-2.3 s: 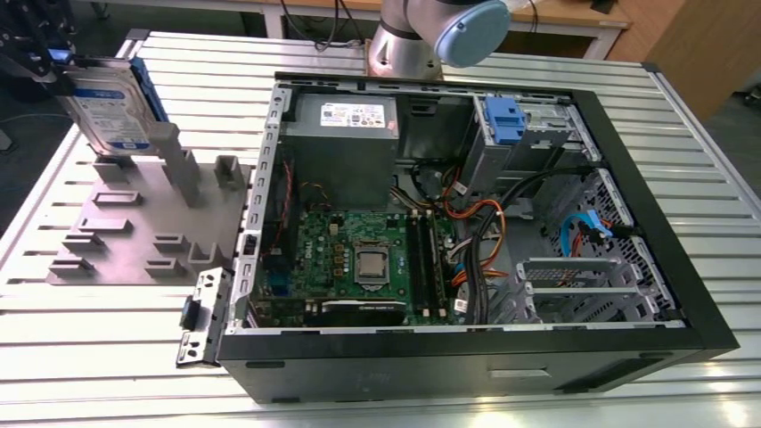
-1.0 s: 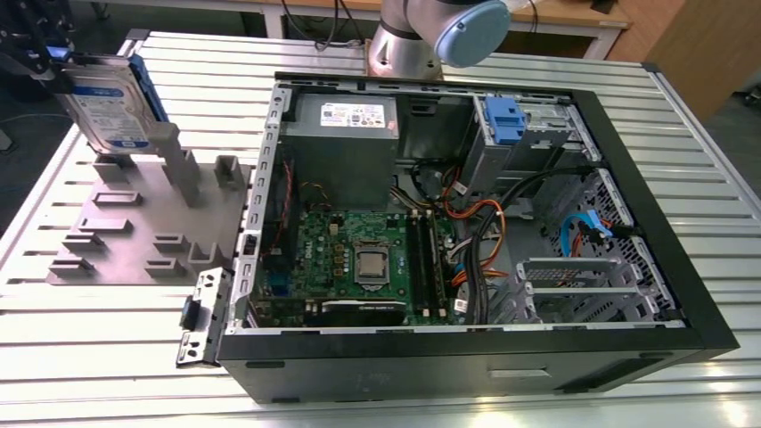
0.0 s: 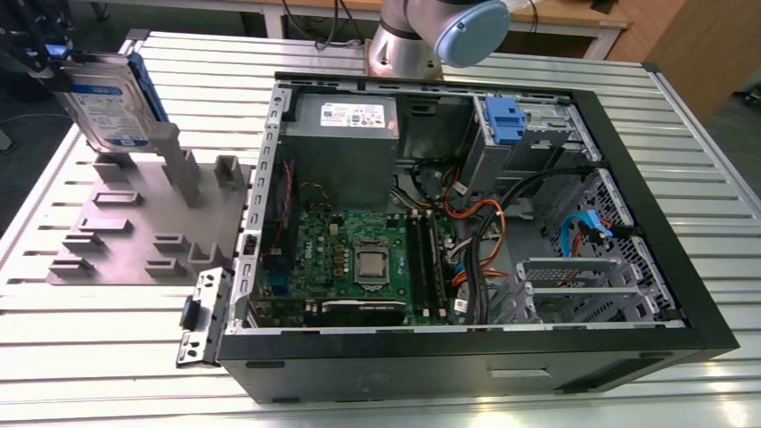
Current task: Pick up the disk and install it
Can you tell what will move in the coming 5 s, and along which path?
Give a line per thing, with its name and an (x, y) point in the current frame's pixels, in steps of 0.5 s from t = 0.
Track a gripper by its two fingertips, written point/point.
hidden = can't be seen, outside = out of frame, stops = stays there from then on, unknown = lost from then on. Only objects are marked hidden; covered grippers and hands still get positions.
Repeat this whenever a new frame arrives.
hard disk in blue caddy: (113, 103) (112, 102) (112, 100) (111, 99) (110, 97) (109, 95) (109, 94) (108, 92) stops
gripper: (77, 76)/(67, 91) (76, 74)/(66, 89) (74, 72)/(64, 87) (74, 71)/(63, 86) (72, 68)/(61, 83) (71, 66)/(60, 81) (70, 65)/(59, 80) (69, 64)/(59, 78) stops

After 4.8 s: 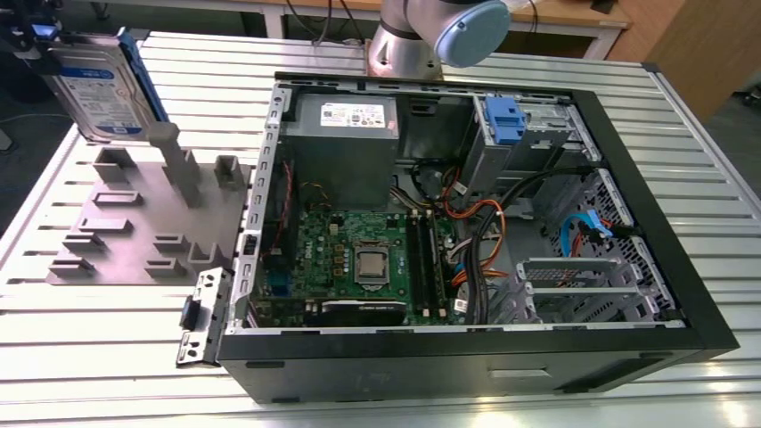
hard disk in blue caddy: (106, 89) (105, 88) (104, 86) (103, 84) (103, 83) (102, 81) (101, 80) (100, 79) stops
gripper: (67, 59)/(56, 74) (66, 58)/(55, 73) (65, 56)/(54, 71) (64, 54)/(53, 69) (63, 53)/(52, 68) (62, 52)/(51, 67) (61, 50)/(50, 65) (60, 49)/(49, 63) stops

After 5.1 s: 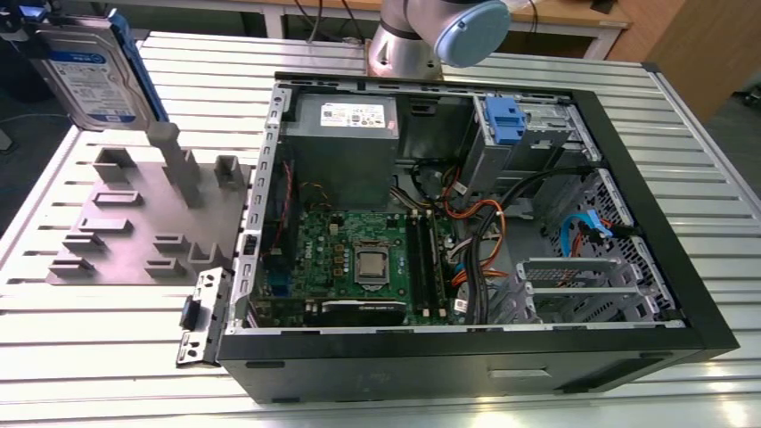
hard disk in blue caddy: (97, 74) (97, 72) (96, 71) (95, 69) (94, 67) (93, 65) (92, 63) stops
gripper: (57, 43)/(46, 58) (56, 42)/(44, 57) (55, 40)/(43, 55) (53, 37)/(42, 52) (52, 35)/(40, 50) (51, 33)/(39, 48) (49, 30)/(37, 45) (48, 28)/(36, 43) stops

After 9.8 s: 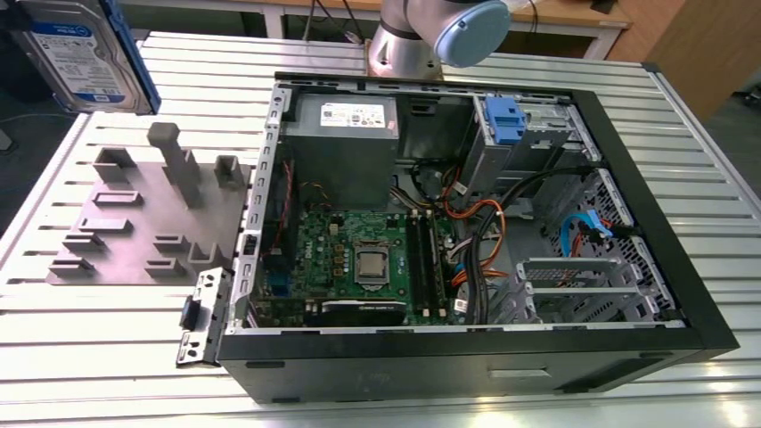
hard disk in blue caddy: (87, 52) (89, 52) (91, 52) (90, 49) (88, 46) (87, 43) (86, 40) (84, 38) stops
gripper: (41, 16)/(28, 31) (45, 16)/(32, 31) (46, 16)/(33, 31) (46, 16)/(33, 30) (43, 10)/(30, 25) (39, 5)/(26, 20) (37, 1)/(24, 16) outside/(22, 13) stops

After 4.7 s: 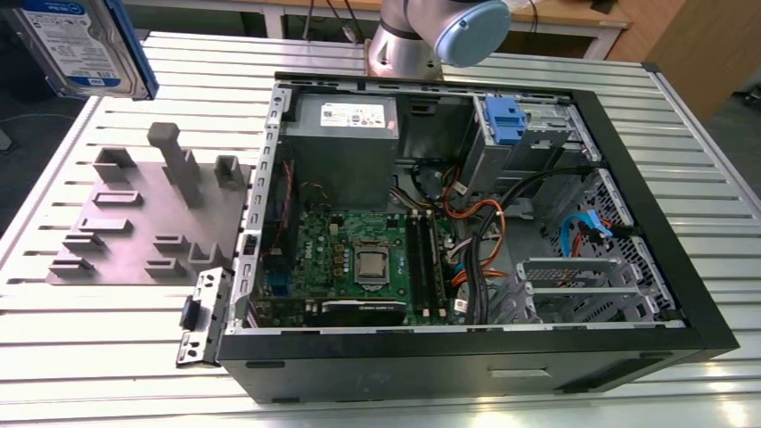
hard disk in blue caddy: (83, 33) (84, 33) (84, 32) (82, 29) (81, 27) (80, 24) (78, 22) (78, 21) stops
gripper: outside/(19, 8) outside/(21, 8) outside/(21, 8) outside/(20, 6) outside/(17, 1) outside outside outside outside outside outside

